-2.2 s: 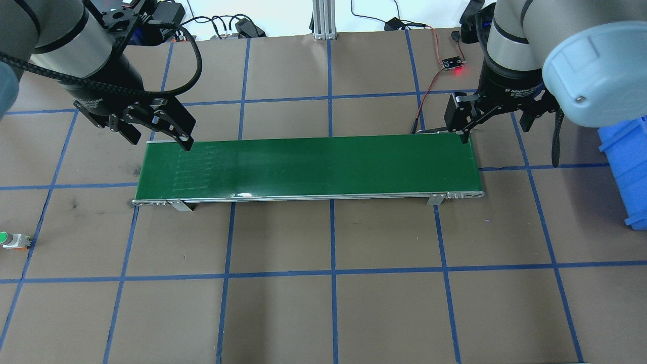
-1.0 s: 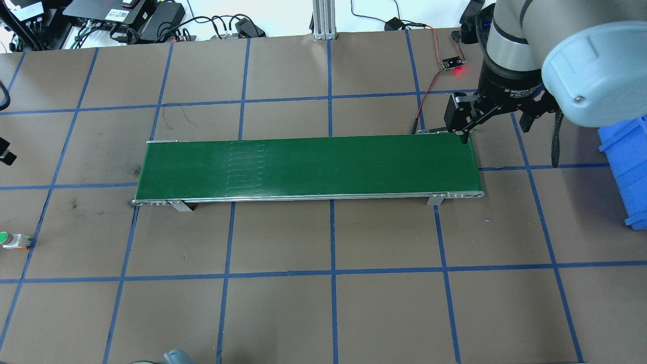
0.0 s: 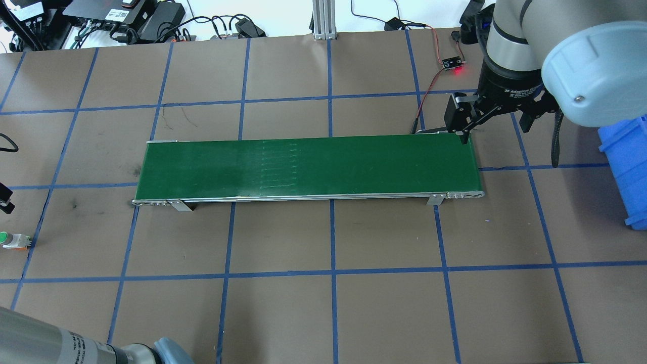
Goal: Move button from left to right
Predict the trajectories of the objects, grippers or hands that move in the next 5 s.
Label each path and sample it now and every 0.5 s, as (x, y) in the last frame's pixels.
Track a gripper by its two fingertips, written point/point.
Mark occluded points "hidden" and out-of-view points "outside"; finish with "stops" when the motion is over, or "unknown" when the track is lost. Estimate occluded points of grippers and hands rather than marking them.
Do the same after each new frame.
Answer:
green-capped push button: (14, 241) (14, 241) (14, 241) (14, 241) (14, 241) (14, 241) (12, 241) (11, 241) hidden (46, 175) (120, 152)
left gripper: (0, 209)/(9, 211) (0, 216)/(18, 219) (0, 223)/(26, 225) (0, 231)/(31, 232) (0, 238)/(32, 239) (0, 242)/(33, 244) (1, 247)/(33, 248) (0, 243)/(25, 245) (4, 222)/(19, 224) (48, 187)/(70, 188) (122, 165)/(142, 166)

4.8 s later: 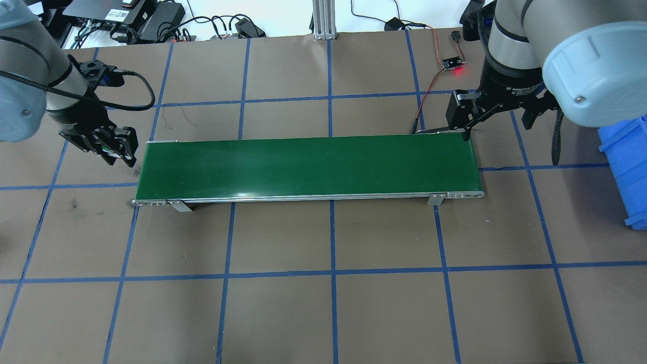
green-capped push button: (108, 150) (139, 155) (140, 153) (145, 163) (161, 169) (186, 168) (208, 167) (231, 166) (251, 166) (272, 165) (301, 164)
left gripper: (110, 163)/(131, 165) (139, 168)/(160, 168) (140, 166)/(159, 167) (142, 174)/(161, 175) (141, 176)/(169, 178) (142, 172)/(185, 171) (157, 160)/(206, 161) (160, 152)/(209, 154) (163, 147)/(211, 146) (159, 135)/(207, 133) (145, 137)/(195, 138)
right gripper: (466, 139)/(528, 127) (466, 140)/(528, 128) (466, 140)/(528, 128) (466, 140)/(528, 128) (465, 139)/(526, 128) (464, 139)/(526, 128) (465, 139)/(526, 128) (458, 129)/(518, 119) (440, 110)/(497, 103) (420, 97)/(470, 97) (405, 119)/(452, 124)

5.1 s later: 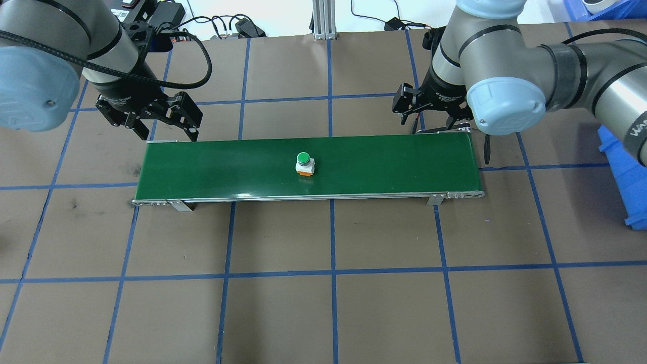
green-capped push button: (304, 164) (322, 164) (352, 163) (374, 162) (393, 162) (405, 160) (513, 116) (602, 108) hidden hidden hidden
right gripper: (403, 122)/(450, 127) (396, 131)/(441, 140) (371, 133)/(414, 145) (366, 141)/(407, 152) (374, 153)/(414, 160) (390, 161)/(418, 163) (499, 120)/(525, 117) (587, 114)/(615, 107) outside outside outside

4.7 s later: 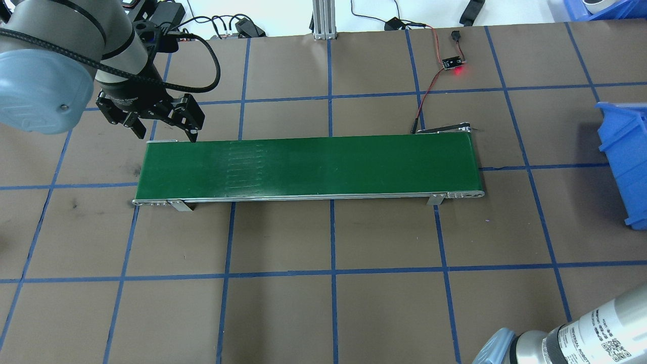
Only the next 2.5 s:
left gripper: (142, 136)/(193, 141) (148, 136)/(199, 139) (144, 132)/(197, 134) (137, 129)/(191, 132) (129, 126)/(186, 129) (126, 122)/(183, 124)
right gripper: outside outside outside outside (479, 142)/(544, 131) (433, 156)/(497, 146)

